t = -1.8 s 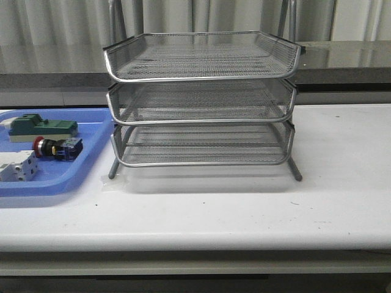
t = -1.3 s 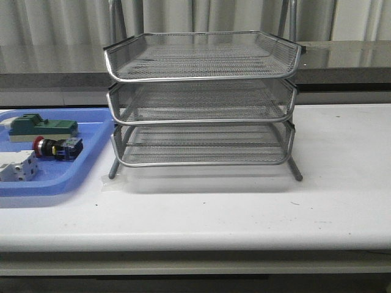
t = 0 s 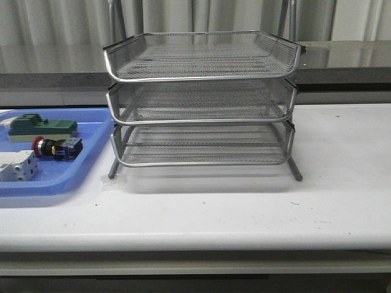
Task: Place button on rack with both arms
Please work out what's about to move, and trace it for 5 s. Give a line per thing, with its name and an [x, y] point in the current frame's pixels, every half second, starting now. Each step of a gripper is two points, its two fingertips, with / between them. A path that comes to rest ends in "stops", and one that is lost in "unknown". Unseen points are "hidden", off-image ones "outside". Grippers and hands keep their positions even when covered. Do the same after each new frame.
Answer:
silver mesh tray: [202, 101] [202, 101] [202, 101] [202, 101] [202, 101] [201, 102] [200, 105] [200, 116] [202, 130] stops
robot's right gripper: outside outside [326, 60]/[356, 89] [291, 108]/[314, 135] [271, 113]/[290, 138] [266, 120]/[276, 134] [268, 131]/[273, 139] [276, 163]/[281, 172] [296, 183]/[303, 193] [302, 158]/[325, 184] [351, 183]/[384, 204]

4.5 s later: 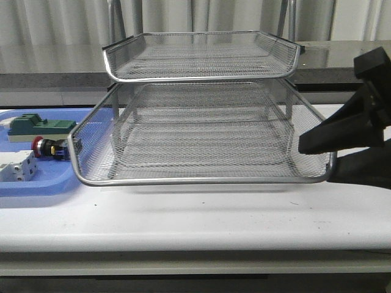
robot's right gripper: [302, 156]/[325, 183] [353, 183]/[386, 203] outside outside outside stops

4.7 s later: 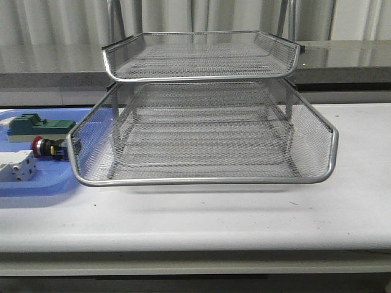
red-capped push button: [57, 148] [57, 148] [57, 148] [57, 148] [57, 148] [57, 148] [57, 148] [57, 148] [57, 146] [58, 116] [39, 73]
robot's left gripper: outside outside outside [8, 53]/[37, 61] [50, 98]/[61, 110] [66, 129]/[72, 143] [65, 127]/[67, 145] [65, 150]/[66, 168] [66, 155]/[66, 164] [68, 122]/[70, 130] [53, 70]/[57, 77]

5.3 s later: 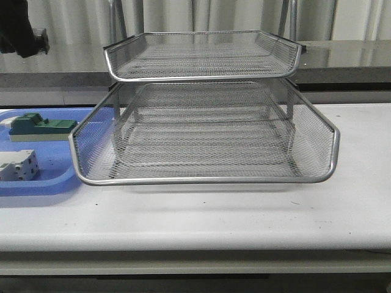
red-capped push button: [18, 42] [29, 37] [109, 64] [162, 101] [176, 118] [181, 128] [183, 131] stops
robot's left gripper: [27, 48]/[31, 56] [29, 35]/[30, 43] [128, 71]/[128, 78] [195, 107]/[200, 118] [194, 121]/[201, 138] [194, 118]/[202, 138] [183, 66]/[194, 77] outside outside outside outside

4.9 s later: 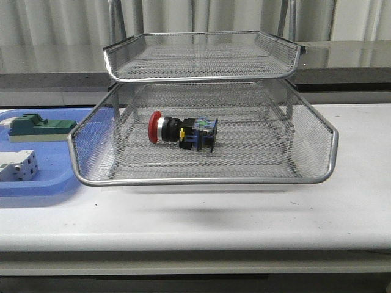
red-capped push button: [183, 131] [183, 131] [183, 131] [183, 131] [183, 131] [183, 131] [183, 131] [183, 123] [185, 107] [187, 101] [187, 101]
silver mesh tray: [203, 132] [203, 132] [203, 132] [203, 132] [203, 132] [203, 132] [203, 132] [203, 125] [202, 112] [202, 106] [202, 106]
robot's right gripper: outside outside outside outside outside [330, 204]/[330, 204] [259, 228]/[260, 228] [243, 195]/[244, 195] [216, 163]/[216, 163] [227, 150]/[227, 150] [245, 101]/[245, 101]

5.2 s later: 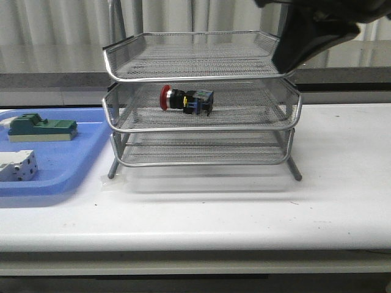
robot's right gripper: [279, 69]/[279, 69] outside outside outside outside outside outside outside stops

